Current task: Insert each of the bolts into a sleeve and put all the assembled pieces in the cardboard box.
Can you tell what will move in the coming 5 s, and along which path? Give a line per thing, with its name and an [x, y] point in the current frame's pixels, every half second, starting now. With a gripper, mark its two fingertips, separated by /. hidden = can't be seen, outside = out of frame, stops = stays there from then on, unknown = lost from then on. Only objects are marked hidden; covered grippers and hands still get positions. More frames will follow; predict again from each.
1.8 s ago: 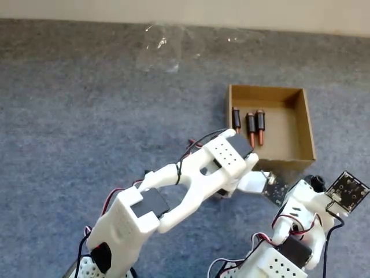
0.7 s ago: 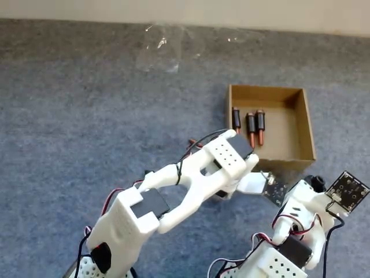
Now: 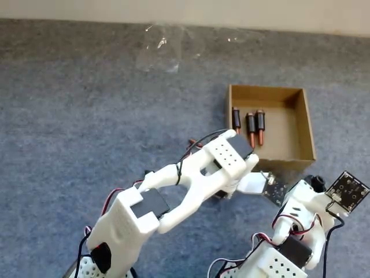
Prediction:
black sleeve: [317, 184] [317, 184] [319, 184] [323, 187] [339, 200] [342, 204] stops
right gripper: [310, 177]/[323, 184] [310, 176]/[323, 183] [312, 177]/[325, 184] [316, 179]/[329, 187] [332, 192]/[343, 202] [336, 195]/[347, 206] [336, 195]/[347, 206] [336, 195]/[347, 206] [336, 195]/[347, 206] [337, 196]/[348, 207] [340, 194]/[351, 206]

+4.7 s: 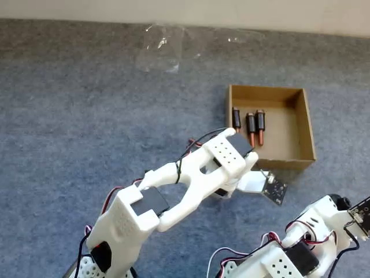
black sleeve: [343, 204] [346, 203] [346, 203] [346, 203] [346, 203] [346, 203] [336, 198] [286, 174] [256, 159] stops
left gripper: [203, 172]/[200, 185] [203, 172]/[200, 185] [205, 172]/[203, 183] [208, 174]/[206, 181] [206, 169]/[204, 176] [192, 156]/[193, 162] [172, 142]/[175, 148] [138, 133]/[143, 137] [117, 128]/[124, 132] [116, 130]/[125, 134] [116, 131]/[126, 136]
right gripper: [337, 196]/[348, 207] [341, 194]/[351, 206] [341, 194]/[351, 206] [341, 194]/[351, 206] [341, 194]/[351, 206] [341, 194]/[351, 206] [330, 190]/[342, 200] [280, 168]/[293, 173] [248, 156]/[263, 157] stops

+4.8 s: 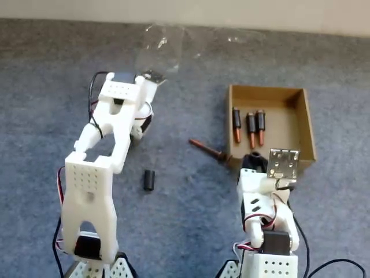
copper bolt: hidden hidden hidden hidden hidden [119, 130] hidden hidden [157, 89] [166, 103] [166, 105]
black sleeve: [255, 160] [255, 160] [255, 160] [249, 160] [221, 160] [193, 161] [184, 153] stops
left gripper: [116, 131]/[126, 136] [116, 131]/[125, 136] [117, 132]/[125, 136] [118, 131]/[124, 134] [118, 125]/[125, 129] [118, 119]/[126, 123] [114, 101]/[123, 105] [136, 82]/[147, 86] [151, 82]/[166, 85] [160, 98]/[175, 100] [159, 100]/[175, 102]
right gripper: [247, 156]/[262, 157] [247, 156]/[262, 157] [247, 156]/[262, 157] [242, 157]/[256, 157] [214, 158]/[228, 155] [185, 158]/[200, 154] [176, 150]/[191, 145] stops

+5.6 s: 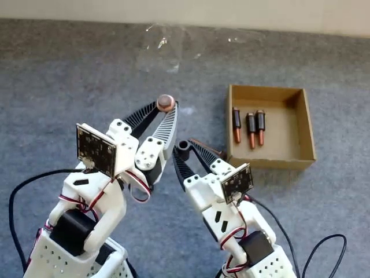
copper bolt: [166, 107] [176, 108] [186, 109] [185, 116] [183, 123] [184, 132] [184, 139] [183, 142] [183, 143] [183, 148] [207, 143]
black sleeve: [184, 151] [184, 151] [184, 151] [184, 151] [184, 151] [184, 151] [184, 151] [182, 151] [183, 151] [184, 153] [207, 148]
left gripper: [158, 103]/[176, 105] [169, 103]/[185, 107] [179, 104]/[195, 109] [178, 111]/[194, 116] [177, 118]/[192, 123] [177, 127]/[192, 132] [177, 134]/[195, 141] [176, 138]/[200, 147] [165, 127]/[190, 136] [137, 108]/[165, 113] [105, 105]/[129, 108]
right gripper: [175, 148]/[190, 142] [175, 148]/[190, 142] [176, 148]/[191, 142] [176, 148]/[191, 142] [176, 148]/[191, 142] [176, 149]/[191, 143] [175, 149]/[190, 144] [174, 150]/[189, 144] [174, 150]/[190, 144] [175, 151]/[191, 145] [198, 145]/[215, 141]

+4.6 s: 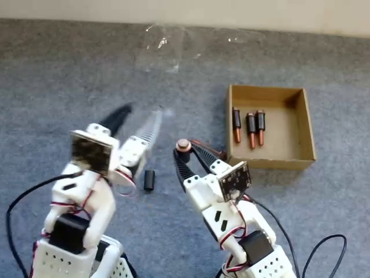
copper bolt: [183, 149] [213, 141] [242, 129] [258, 112] hidden [269, 127] [291, 137] stops
black sleeve: [184, 153] [213, 146] [242, 133] [258, 114] hidden hidden hidden hidden hidden [294, 131] [294, 131]
left gripper: [131, 104]/[160, 109] [101, 108]/[124, 110] [87, 118]/[104, 119] [87, 122]/[104, 123] [81, 123]/[97, 123] [82, 126]/[99, 126] [82, 126]/[99, 126] [75, 127]/[92, 126] [69, 127]/[85, 125] [54, 132]/[70, 129] [28, 144]/[43, 137]
right gripper: [175, 151]/[191, 145] [204, 143]/[221, 140] [232, 131]/[250, 129] [254, 111]/[269, 110] [266, 114]/[278, 115] [264, 121]/[276, 122] [262, 121]/[295, 125] [223, 132]/[253, 132] [185, 143]/[211, 138] [156, 155]/[181, 149] [145, 168]/[169, 164]

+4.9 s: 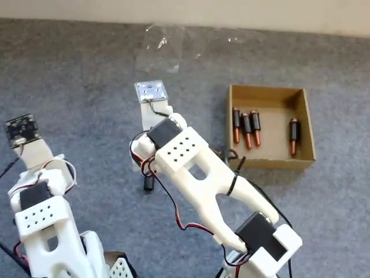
black sleeve: [149, 180] [149, 180] [149, 180] [149, 180] [149, 180] [149, 180] [150, 177] [164, 166] hidden hidden hidden
left gripper: [32, 142]/[47, 136] [14, 151]/[28, 143] [10, 153]/[24, 145] [7, 155]/[21, 146] [7, 155]/[21, 146] [7, 155]/[21, 146] [7, 155]/[21, 146] [8, 154]/[22, 145] [13, 151]/[27, 143] [18, 149]/[32, 142] [25, 145]/[40, 139]
right gripper: [145, 166]/[169, 162] [142, 173]/[165, 173] [140, 175]/[162, 176] [139, 177]/[160, 180] [139, 180]/[159, 182] [140, 181]/[157, 183] [144, 180]/[156, 180] [160, 169]/[172, 168] [172, 172]/[183, 169] [183, 175]/[194, 171] [186, 178]/[197, 173]

